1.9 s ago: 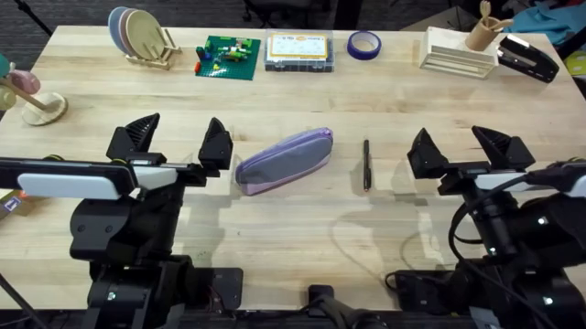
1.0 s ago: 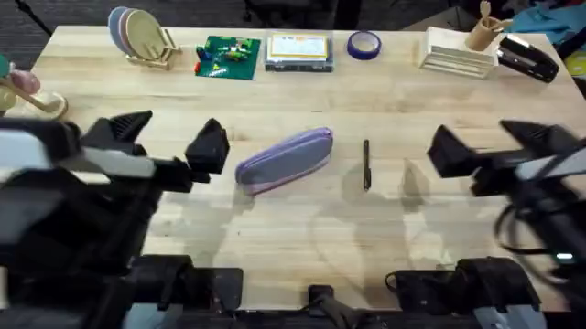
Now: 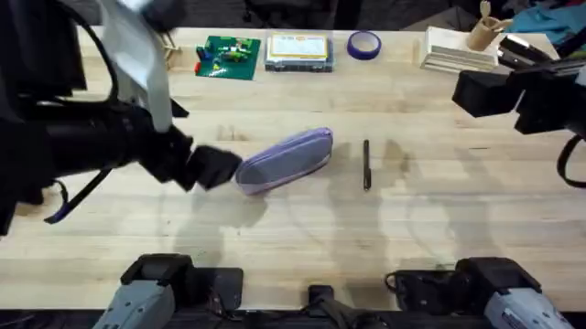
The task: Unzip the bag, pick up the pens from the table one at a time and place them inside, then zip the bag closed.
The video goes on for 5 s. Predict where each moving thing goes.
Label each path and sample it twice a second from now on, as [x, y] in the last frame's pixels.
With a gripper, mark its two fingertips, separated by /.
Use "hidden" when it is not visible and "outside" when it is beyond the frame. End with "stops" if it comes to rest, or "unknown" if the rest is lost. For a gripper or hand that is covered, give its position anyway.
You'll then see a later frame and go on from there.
robot's left gripper: [191, 112]/[233, 146] [211, 118]/[237, 169] [218, 122]/[241, 174] [240, 135]/[254, 179] [255, 146]/[265, 181] [261, 162]/[261, 162] stops
robot's right gripper: [469, 68]/[539, 59] [469, 68]/[539, 59] [469, 68]/[539, 59] [469, 68]/[539, 59] [469, 68]/[539, 59] [470, 66]/[539, 57] [401, 86]/[441, 75] [372, 96]/[396, 102] [352, 108]/[375, 122] [323, 116]/[349, 131] [318, 119]/[340, 136]

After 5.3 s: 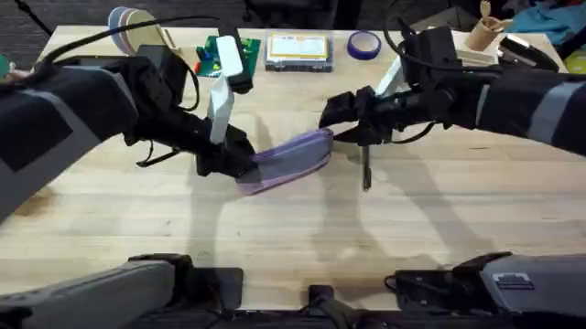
purple mesh zipper pouch: [286, 162] [286, 163] [287, 162] [292, 159] [298, 156] [293, 159] [289, 162] stops
robot's right gripper: [323, 122]/[335, 133] [326, 126]/[330, 130] [327, 123]/[328, 123] [333, 117]/[333, 117] [340, 112]/[340, 112] [350, 89]/[350, 89] [345, 90]/[351, 90] [336, 101]/[373, 85] [365, 106]/[390, 59] [365, 117]/[377, 69] [355, 126]/[362, 78]

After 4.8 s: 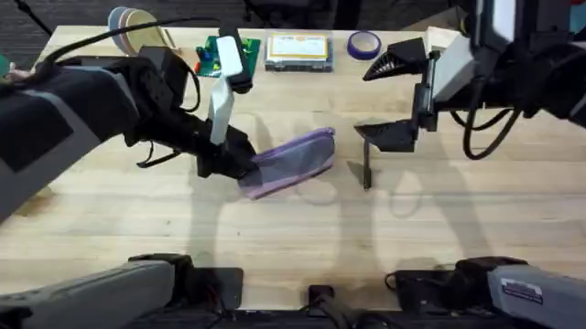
robot's right gripper: [356, 125]/[364, 78] [350, 131]/[356, 87] [334, 148]/[334, 112] [331, 141]/[331, 123] [331, 136]/[331, 131] [336, 129]/[336, 129] [343, 113]/[343, 113] [332, 125]/[332, 113] [338, 130]/[341, 100] [335, 137]/[338, 97] [328, 135]/[330, 102]

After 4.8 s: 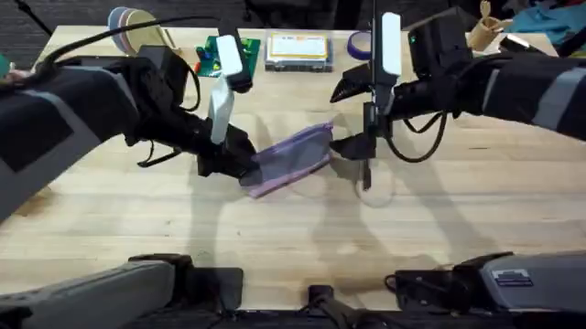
robot's right gripper: [329, 141]/[331, 101] [327, 130]/[327, 114] [327, 122]/[327, 122] [327, 119]/[327, 119] [322, 126]/[322, 126] [285, 147]/[285, 147] [268, 154]/[268, 154] [267, 155]/[267, 154] [264, 149]/[264, 149] [263, 144]/[263, 144] [277, 163]/[266, 109]

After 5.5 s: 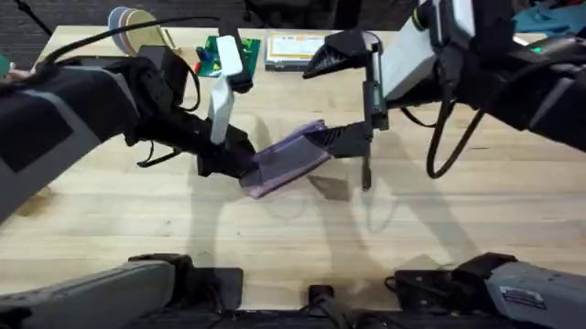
robot's right gripper: [304, 132]/[304, 77] [322, 149]/[328, 102] [329, 163]/[335, 119] [326, 125]/[358, 113] [320, 128]/[352, 117] [302, 143]/[330, 130] [308, 137]/[321, 131] [315, 136]/[315, 136] [314, 131]/[314, 131] [298, 144]/[298, 144] [267, 150]/[267, 150]

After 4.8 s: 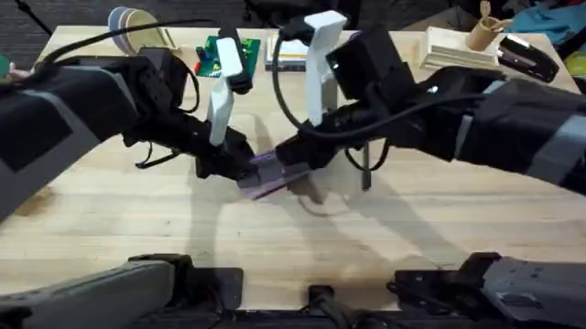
robot's left gripper: [261, 165]/[261, 165] [259, 165]/[259, 165] [259, 166]/[259, 166] [260, 165]/[260, 165] [256, 149]/[265, 182] [255, 147]/[264, 183] [232, 134]/[248, 179] [226, 130]/[246, 180] stops
robot's right gripper: [278, 151]/[278, 151] [249, 161]/[249, 161] [247, 162]/[250, 159] [270, 172]/[302, 143] [288, 150]/[323, 121] [306, 140]/[335, 99] [316, 96]/[338, 36] [318, 94]/[333, 29] [313, 108]/[313, 108] [300, 138]/[300, 138] [295, 139]/[295, 139]

